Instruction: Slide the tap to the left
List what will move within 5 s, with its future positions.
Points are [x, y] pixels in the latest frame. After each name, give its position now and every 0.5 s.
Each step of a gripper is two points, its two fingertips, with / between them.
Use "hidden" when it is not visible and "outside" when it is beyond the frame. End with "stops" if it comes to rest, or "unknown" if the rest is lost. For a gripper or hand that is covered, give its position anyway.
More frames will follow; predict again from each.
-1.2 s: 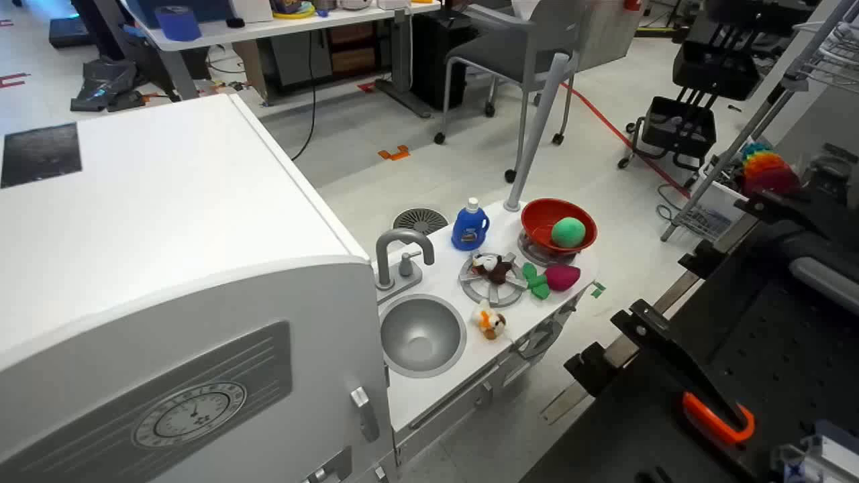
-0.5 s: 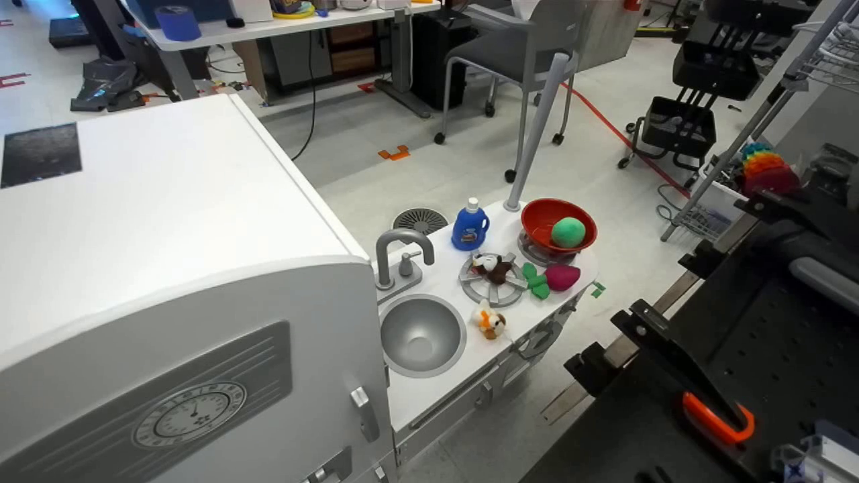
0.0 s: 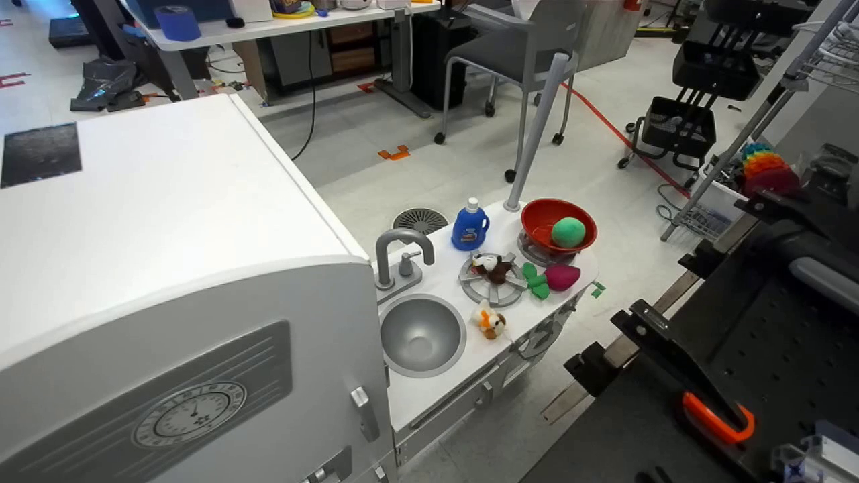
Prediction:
gripper: outside outside [639, 73]/[594, 105] [570, 162]/[533, 189] [522, 191]/[498, 222] [518, 203]/[498, 235] [540, 192]/[515, 221] [539, 193]/[514, 222] [482, 203]/[459, 236] [432, 235]/[418, 276] [410, 253]/[401, 297]

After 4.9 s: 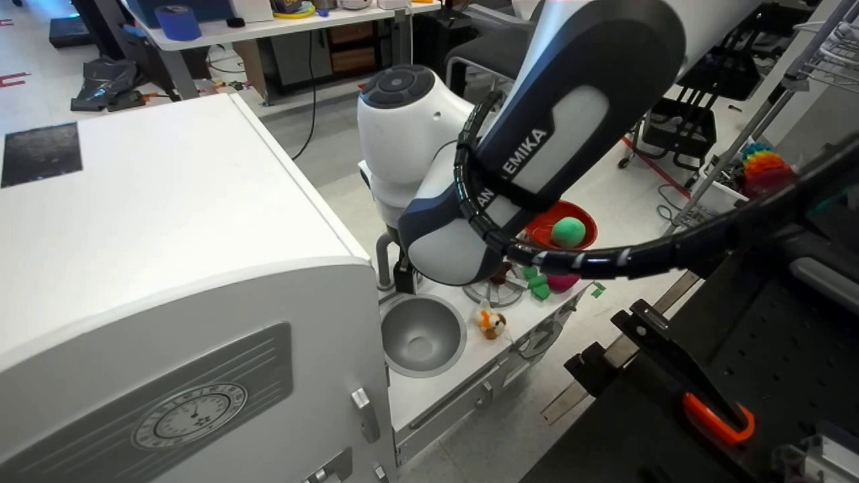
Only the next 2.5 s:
gray curved tap: [403, 255] hidden [399, 264] [397, 266] [393, 268] [389, 269]
gripper: [421, 244]/[411, 287] [403, 264]/[392, 307] [404, 270]/[388, 310] [398, 277]/[378, 314] [387, 289]/[364, 324] [389, 289]/[364, 323]

